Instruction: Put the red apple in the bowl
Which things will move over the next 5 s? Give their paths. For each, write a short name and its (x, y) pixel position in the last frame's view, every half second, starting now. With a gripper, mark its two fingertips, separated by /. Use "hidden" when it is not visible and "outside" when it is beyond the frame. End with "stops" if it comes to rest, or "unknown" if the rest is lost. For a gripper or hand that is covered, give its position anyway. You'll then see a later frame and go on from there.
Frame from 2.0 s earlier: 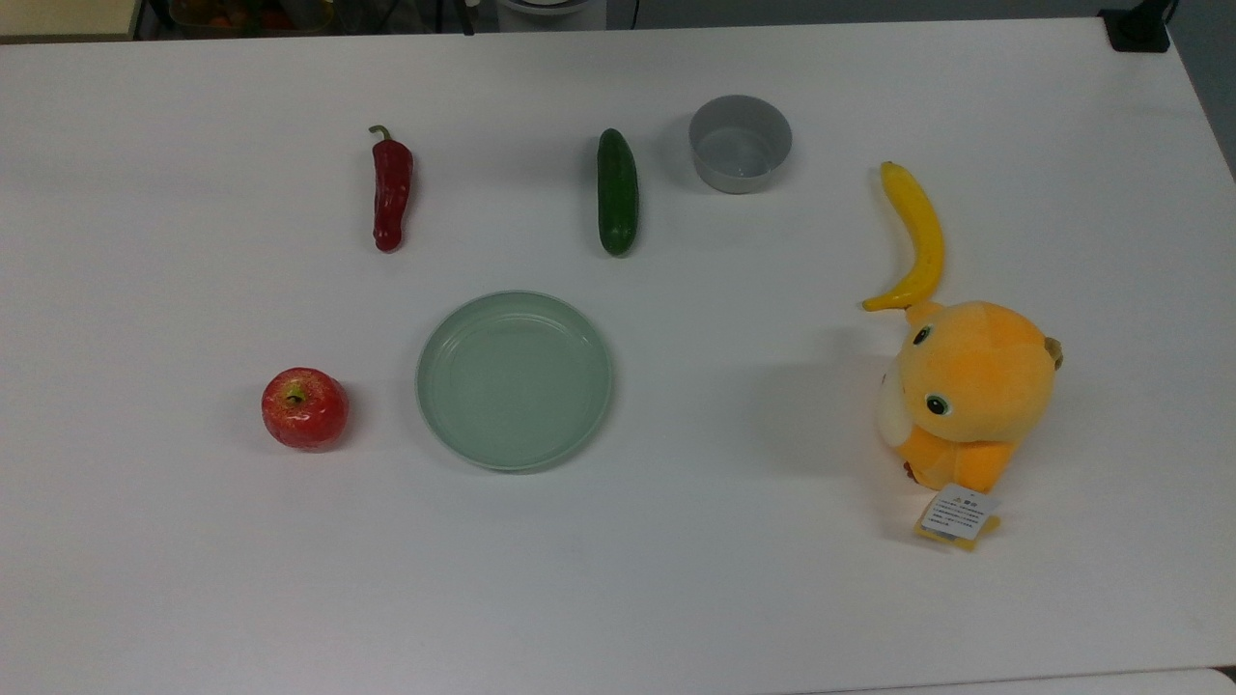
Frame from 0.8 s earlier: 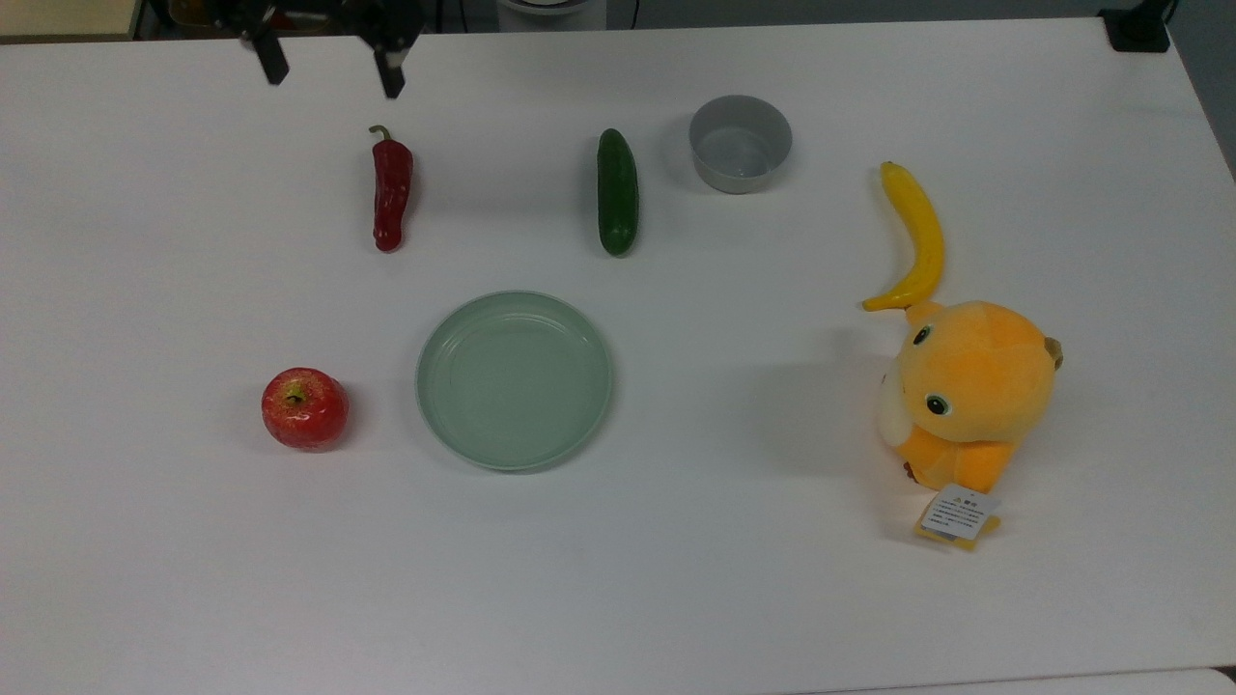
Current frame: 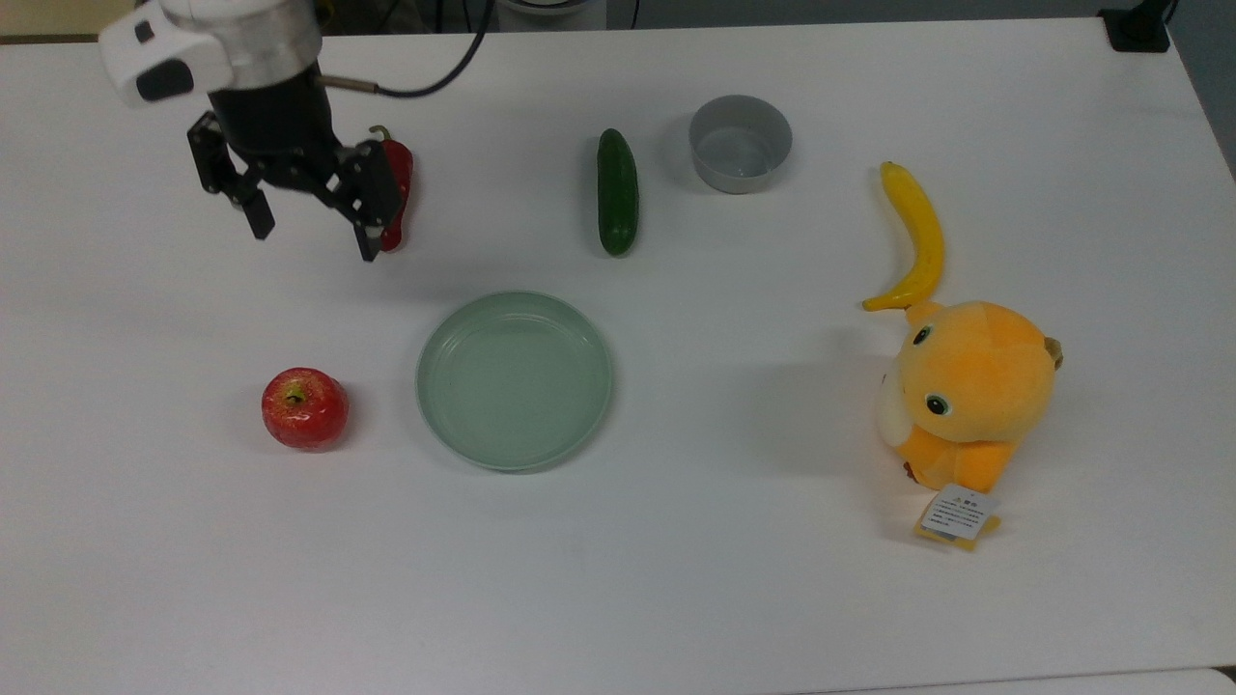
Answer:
red apple: (305, 409) (305, 409) (305, 409) (305, 409) (305, 409) (305, 409) (305, 409) (304, 411) (291, 407) (342, 376) (458, 297)
gripper: (270, 233)/(367, 253) (260, 308)/(356, 330) (252, 356)/(350, 371) (246, 367)/(345, 369) (251, 383)/(348, 378) (253, 395)/(349, 388) (257, 399)/(351, 392) (267, 404)/(339, 398) (253, 402)/(328, 399) (289, 375)/(370, 376) (416, 292)/(496, 287)

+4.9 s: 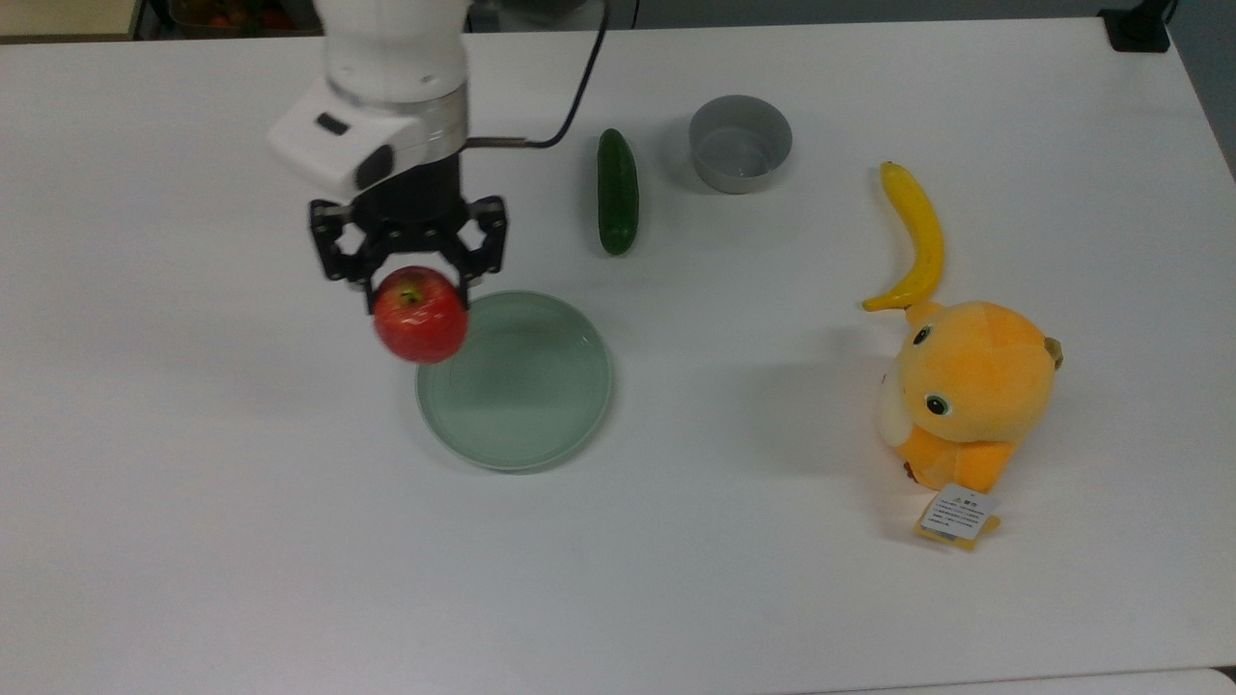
red apple: (419, 315) (552, 251) (641, 167) (700, 112) (730, 92) (747, 106) (745, 123) (745, 134) stops
gripper: (369, 309)/(451, 306) (507, 246)/(584, 242) (615, 157)/(685, 148) (668, 102)/(733, 90) (702, 88)/(761, 73) (724, 106)/(777, 88) (724, 127)/(777, 108) (718, 127)/(786, 102) (716, 131)/(788, 107) (614, 147)/(705, 137) (461, 126)/(564, 133)

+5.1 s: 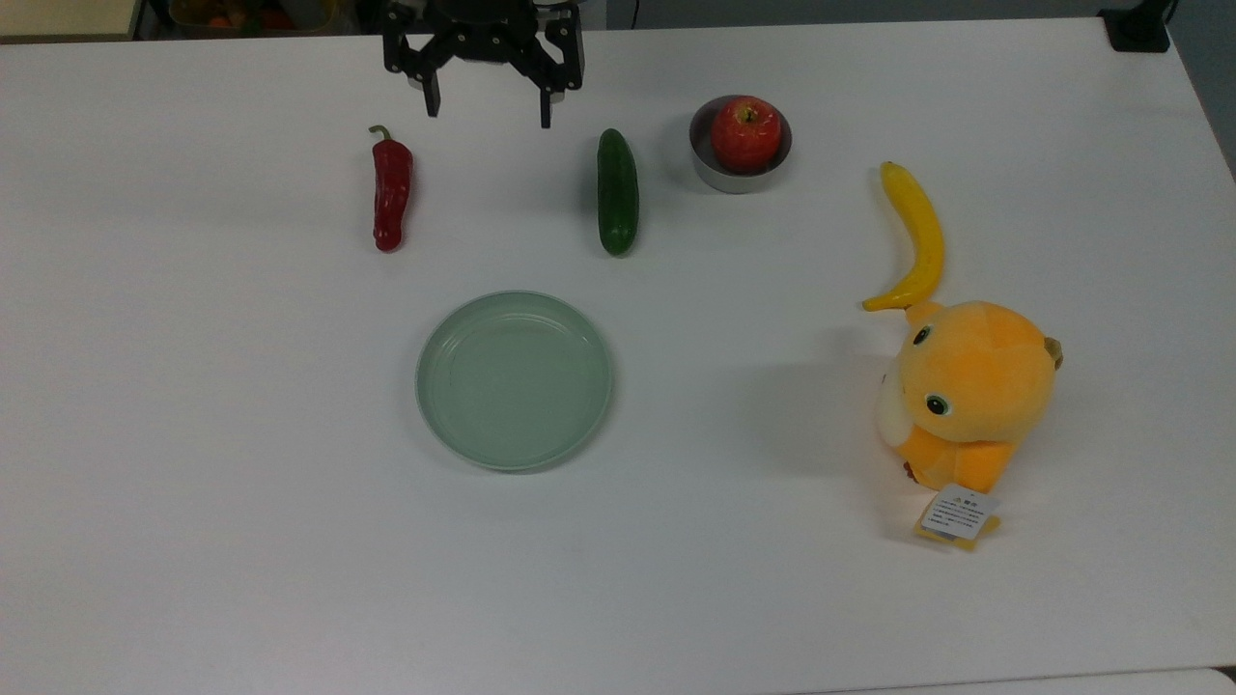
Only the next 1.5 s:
gripper: (439, 109)/(542, 119) (406, 90)/(508, 104) stops

